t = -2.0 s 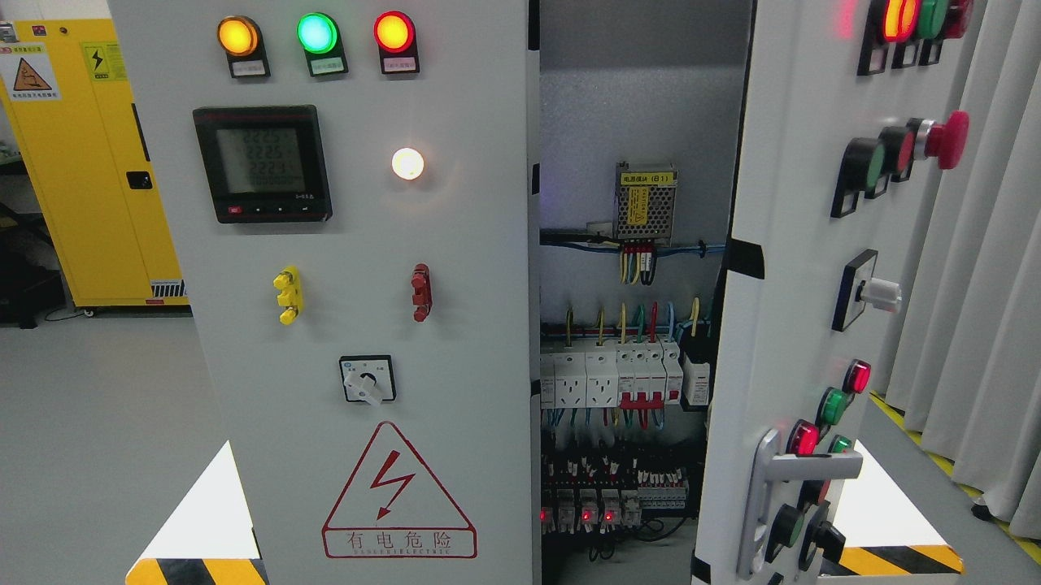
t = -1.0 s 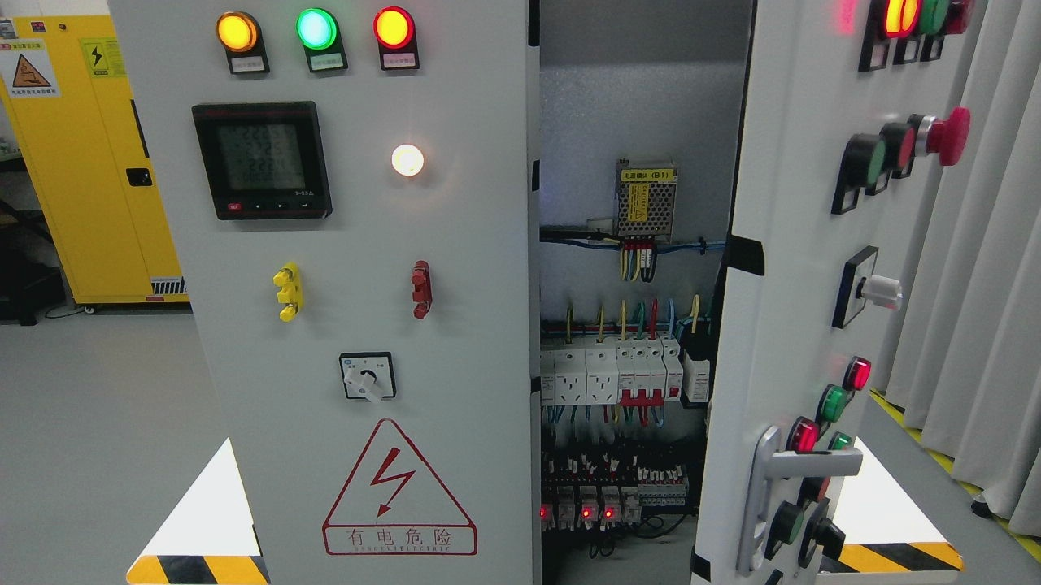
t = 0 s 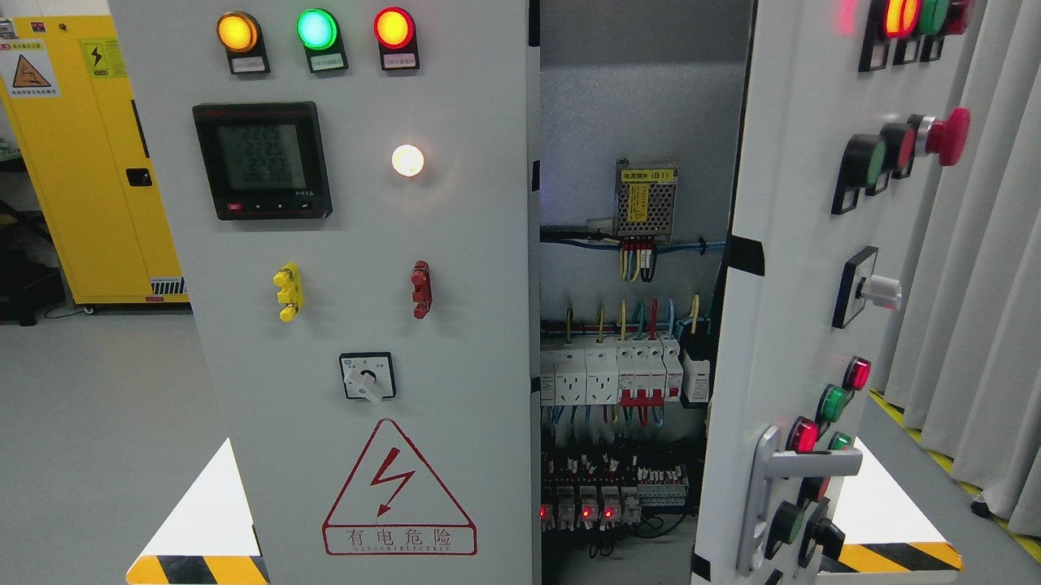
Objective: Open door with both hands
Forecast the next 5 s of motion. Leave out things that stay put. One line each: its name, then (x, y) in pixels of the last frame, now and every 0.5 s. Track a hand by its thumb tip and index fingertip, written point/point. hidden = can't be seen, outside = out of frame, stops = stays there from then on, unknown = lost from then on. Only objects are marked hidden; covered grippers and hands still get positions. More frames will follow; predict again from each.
left hand: outside outside outside outside outside (126, 393)/(314, 400) (235, 316)/(401, 337) (365, 275)/(523, 303) (461, 250)/(610, 290) (557, 226)/(696, 279) (653, 202)/(783, 267)

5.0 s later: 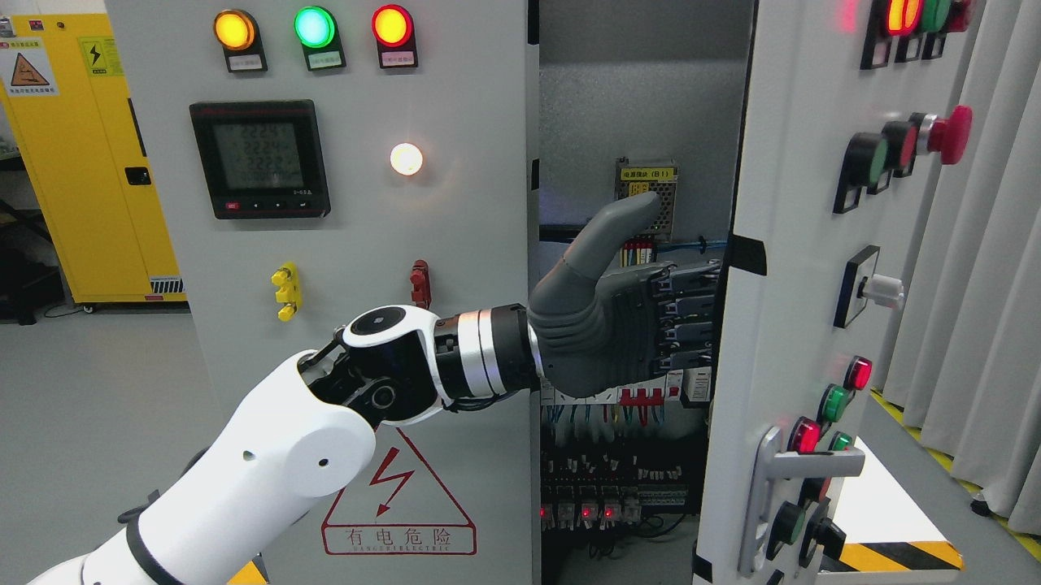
grey cabinet door with push buttons and handle: (826, 292) (885, 297) (943, 302) (960, 309) (969, 312) (976, 315) stops
left hand: (654, 201)/(784, 267) (742, 206)/(876, 280) (831, 210)/(968, 294) (896, 218)/(1039, 307) (966, 232)/(1039, 325) (1028, 258)/(1039, 353) (1039, 267)/(1039, 364) (1031, 259)/(1039, 355) (989, 219)/(1039, 310) outside outside

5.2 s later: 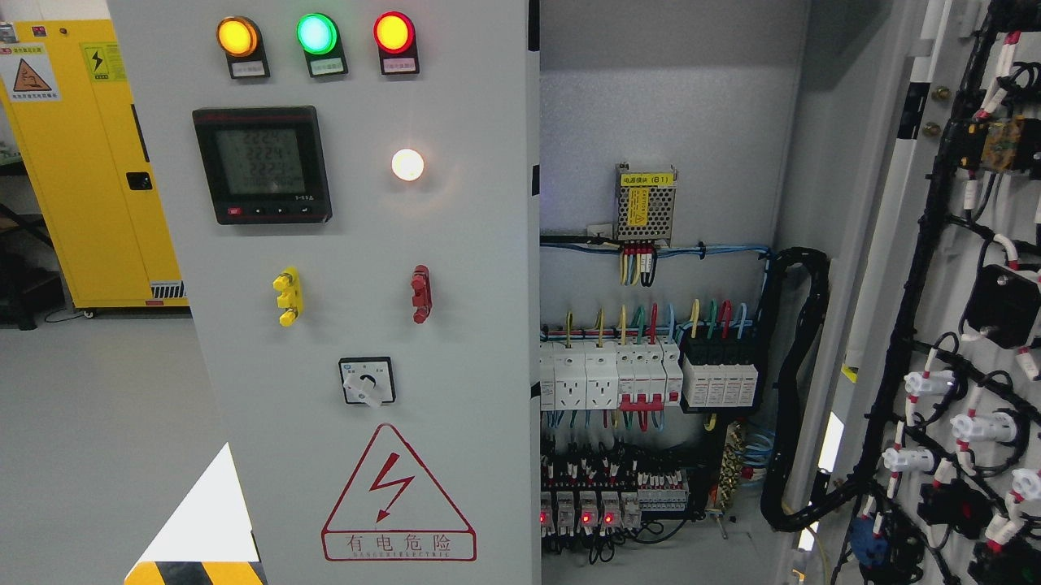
right hand: outside outside outside outside outside outside outside outside outside (693, 583)/(665, 567) (671, 550)/(645, 493)

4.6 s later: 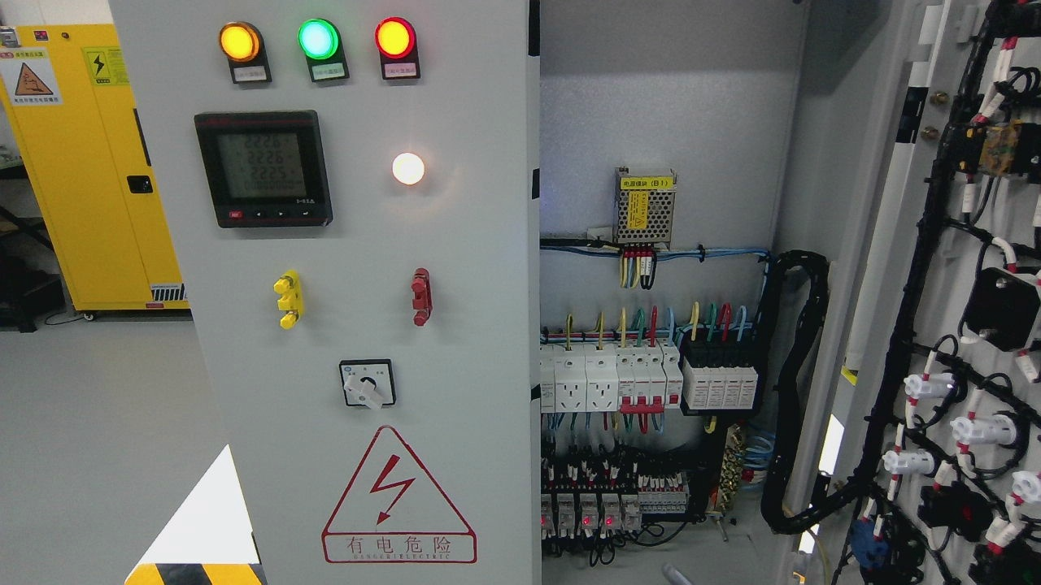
right hand: (693, 583)/(665, 567) (665, 541)/(639, 473) (650, 453)/(628, 392) (634, 385)/(614, 335) (615, 344)/(597, 307) (596, 324)/(576, 298) (583, 313)/(558, 294) (578, 308)/(544, 292) (576, 305)/(527, 287) (582, 300)/(520, 283) (585, 295)/(516, 282)

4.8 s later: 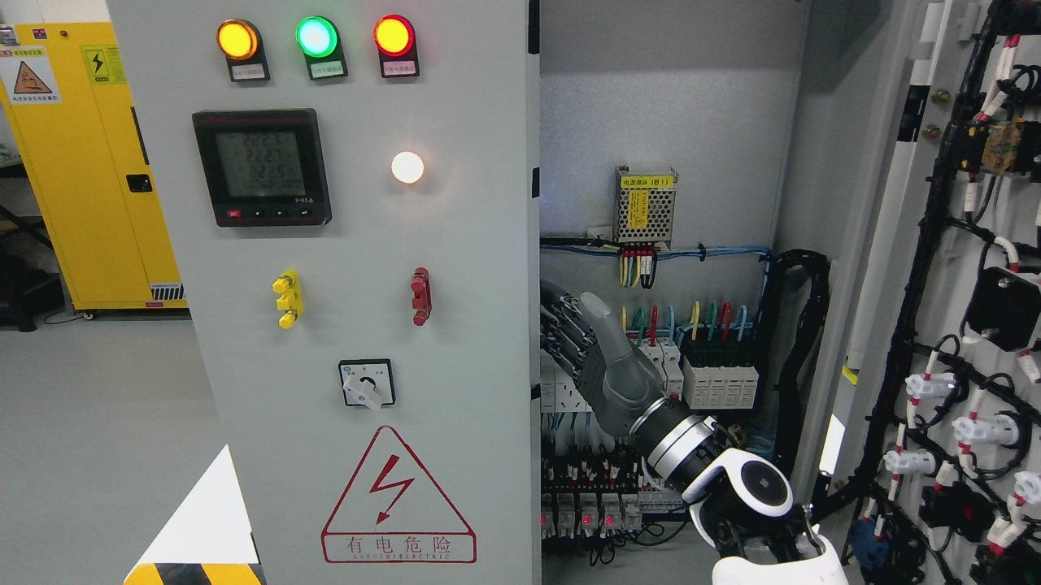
grey cabinet door with meter and warning triangle: (359, 276) (359, 276) (359, 276) (359, 276) (358, 277) (351, 279) (278, 285) (162, 294) (103, 306) stops
right hand: (586, 296)/(517, 281) (583, 295)/(515, 283) (581, 294)/(512, 284) (578, 294)/(510, 284) (575, 294)/(508, 284) (571, 295)/(504, 285) (566, 300)/(498, 288) (557, 318)/(484, 304) (534, 355)/(454, 336) (468, 423)/(390, 402) (395, 522)/(309, 502)

